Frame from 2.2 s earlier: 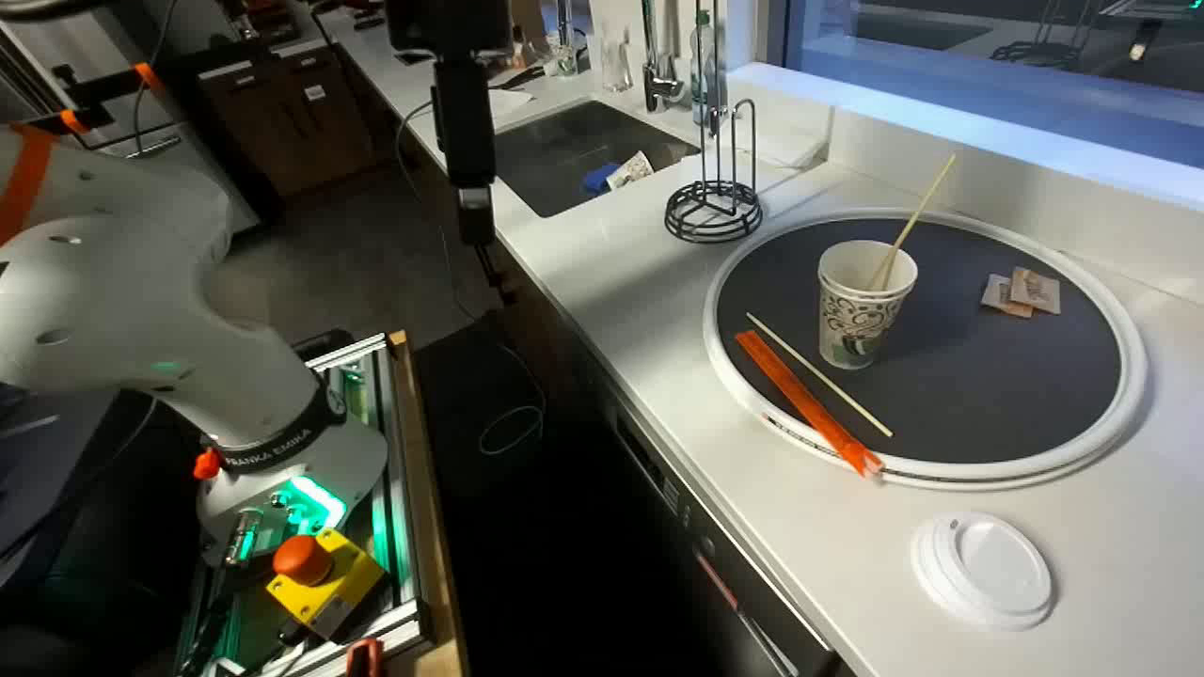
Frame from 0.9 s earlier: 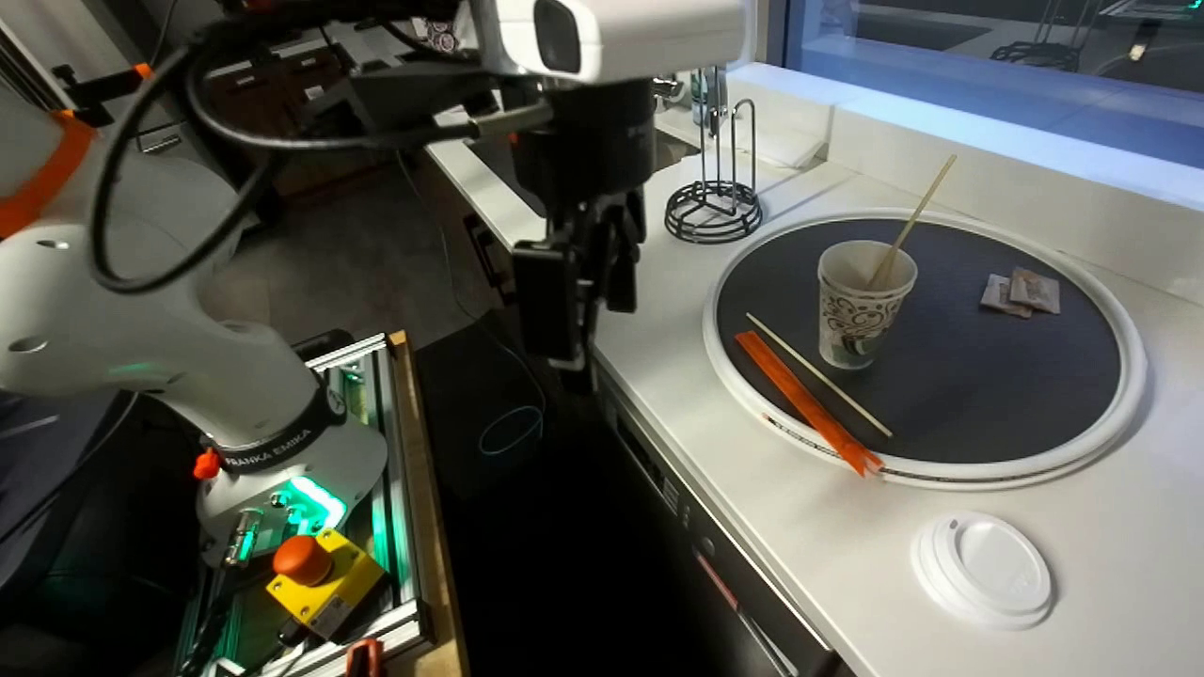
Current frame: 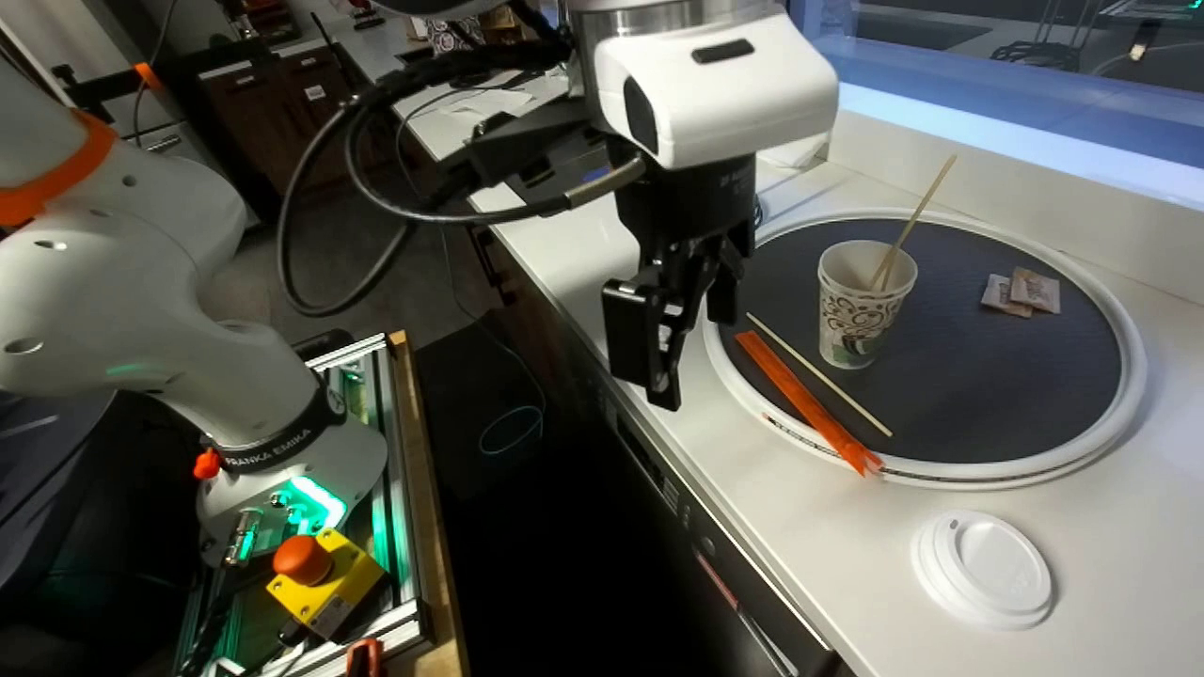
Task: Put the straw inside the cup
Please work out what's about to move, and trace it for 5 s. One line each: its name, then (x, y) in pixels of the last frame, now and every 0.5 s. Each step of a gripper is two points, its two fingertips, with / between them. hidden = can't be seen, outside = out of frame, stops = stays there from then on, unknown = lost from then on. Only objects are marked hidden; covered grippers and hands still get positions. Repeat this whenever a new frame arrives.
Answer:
gripper: (668, 406)/(719, 328) (737, 436)/(800, 365) (778, 443)/(844, 379) (803, 429)/(863, 366) (801, 423)/(853, 362) (811, 429)/(861, 369) (819, 425)/(873, 369) (832, 424)/(884, 370) (845, 419)/(883, 379) (861, 412)/(869, 403) (871, 415)/(874, 412)

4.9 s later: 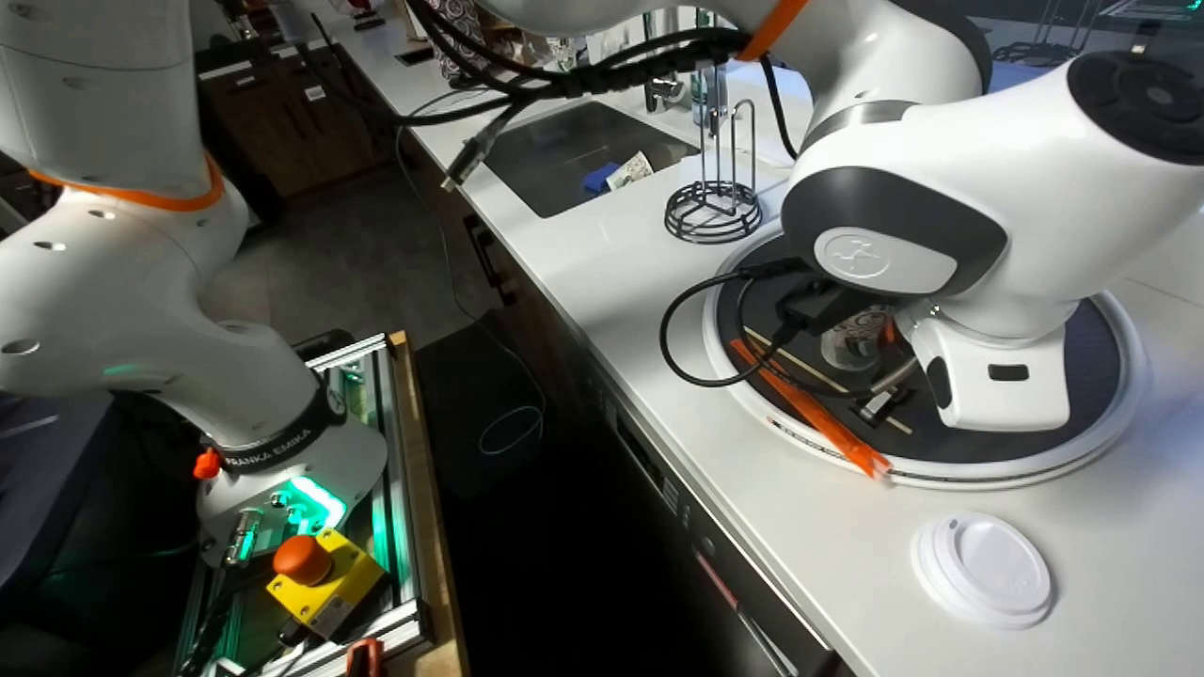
thin wooden straw: (828, 380) (858, 383) (905, 408) (945, 369) (999, 273) (1011, 156) (1004, 140) (985, 197) (959, 244) (949, 255) (941, 260)
gripper: (869, 414)/(872, 411) (907, 417)/(910, 413) (961, 442)/(964, 437) (1007, 394)/(1010, 388) (1048, 271)/(1050, 263) (1081, 114)/(1082, 106) (1051, 89)/(1051, 82) (1033, 184)/(1033, 178) (1009, 212)/(1008, 204) (1003, 223)/(996, 166) (966, 223)/(953, 139)

